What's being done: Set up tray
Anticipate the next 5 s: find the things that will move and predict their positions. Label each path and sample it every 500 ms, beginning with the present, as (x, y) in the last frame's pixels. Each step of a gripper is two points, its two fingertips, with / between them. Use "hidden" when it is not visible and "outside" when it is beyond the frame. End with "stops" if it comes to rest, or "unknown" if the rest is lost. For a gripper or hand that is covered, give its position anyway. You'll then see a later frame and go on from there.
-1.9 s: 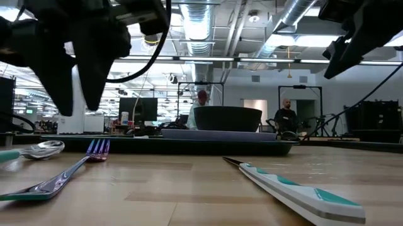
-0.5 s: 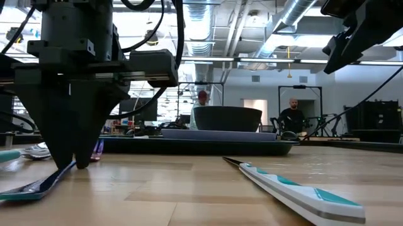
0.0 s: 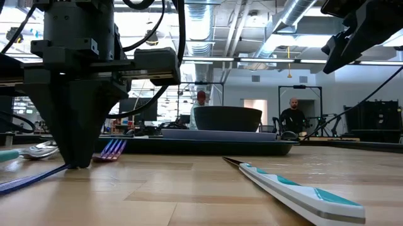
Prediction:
iridescent metal fork: (63, 168) (68, 92) (109, 88) (115, 123) (117, 133) (120, 135) hidden hidden hidden hidden hidden
robot's left gripper: (93, 171)/(94, 171) (102, 98)/(102, 98) (112, 92)/(112, 92) (122, 123)/(123, 123) (120, 134)/(120, 134) (122, 138)/(125, 137) (116, 131)/(121, 131) (121, 60)/(128, 57) (20, 69)/(37, 67) outside/(17, 133) outside/(5, 165)
robot's right gripper: (344, 59)/(327, 72) (344, 60)/(326, 72) (332, 63)/(319, 75) (312, 61)/(303, 71) (302, 60)/(294, 69) (300, 63)/(293, 71) (299, 63)/(292, 71) (306, 70)/(299, 78) (306, 70)/(299, 78) (307, 71)/(299, 77) (320, 55)/(302, 66)

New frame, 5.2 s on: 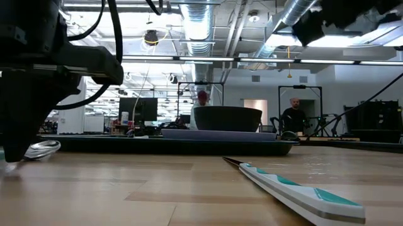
spoon with teal handle: (21, 153) (20, 153) (25, 151) (46, 118) (87, 86) (120, 113) (129, 130) (133, 135) hidden hidden hidden
robot's left gripper: outside/(7, 166) outside/(3, 166) outside (44, 114)/(51, 114) (116, 89)/(119, 89) (132, 116)/(134, 116) (133, 129)/(135, 128) (135, 141)/(137, 141) (129, 141)/(142, 140) (175, 60)/(190, 51) (223, 34)/(241, 22)
robot's right gripper: (317, 20)/(295, 36) (315, 8)/(293, 26) (315, 8)/(293, 26) (314, 9)/(293, 26) (312, 10)/(292, 28) (305, 15)/(289, 33) (298, 20)/(286, 37) (297, 20)/(286, 38) (297, 21)/(285, 38) (299, 25)/(288, 43) (310, 40)/(298, 56)

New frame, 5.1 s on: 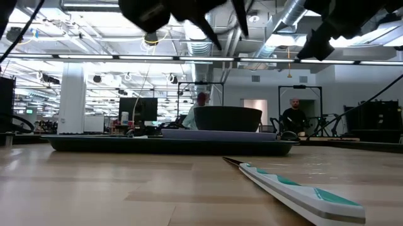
knife with white and teal handle: (295, 193) (295, 193) (295, 193) (295, 193) (286, 193) (268, 193) (248, 192) (196, 182) (135, 169) (110, 164) (110, 164)
robot's left gripper: (226, 50)/(247, 38) (224, 113)/(258, 103) (249, 172)/(292, 158) (231, 199)/(278, 188) (200, 216)/(239, 212) (211, 215)/(216, 215) (215, 205)/(217, 205) (183, 128)/(185, 128) (165, 101)/(165, 101) (118, 120)/(136, 121) (98, 165)/(128, 171)

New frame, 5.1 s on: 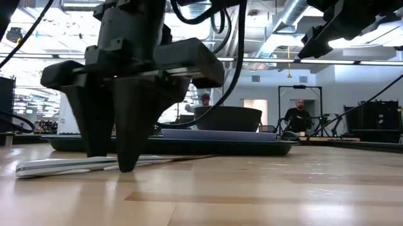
knife with white and teal handle: (110, 164) (86, 140) (89, 38) (140, 76) (132, 94) (140, 119) (142, 132) (143, 136) hidden hidden hidden
robot's left gripper: (95, 172)/(119, 177) (56, 172)/(59, 172) (38, 27)/(42, 26) (152, 80)/(154, 80) (128, 97)/(129, 97) (142, 118)/(144, 117) (147, 138)/(148, 137) (142, 141)/(152, 139) (152, 124)/(165, 120) (175, 80)/(188, 75) (180, 42)/(191, 37)
robot's right gripper: (316, 44)/(300, 57) (316, 44)/(300, 57) (316, 44)/(300, 57) (316, 44)/(300, 57) (318, 48)/(303, 60) (316, 48)/(303, 62) (313, 49)/(302, 63) (313, 50)/(302, 63) (322, 22)/(308, 39) outside outside

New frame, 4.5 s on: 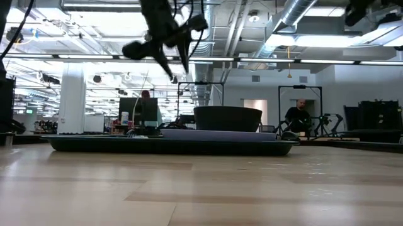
robot's left gripper: (175, 80)/(188, 75) (180, 42)/(191, 37) (182, 36)/(194, 30) (183, 30)/(195, 21) (205, 12)/(214, 2) (196, 13)/outside outside outside outside (68, 11)/(47, 2) (92, 37)/(82, 33)
robot's right gripper: outside outside (328, 21)/(315, 35) (329, 47)/(316, 58) stops

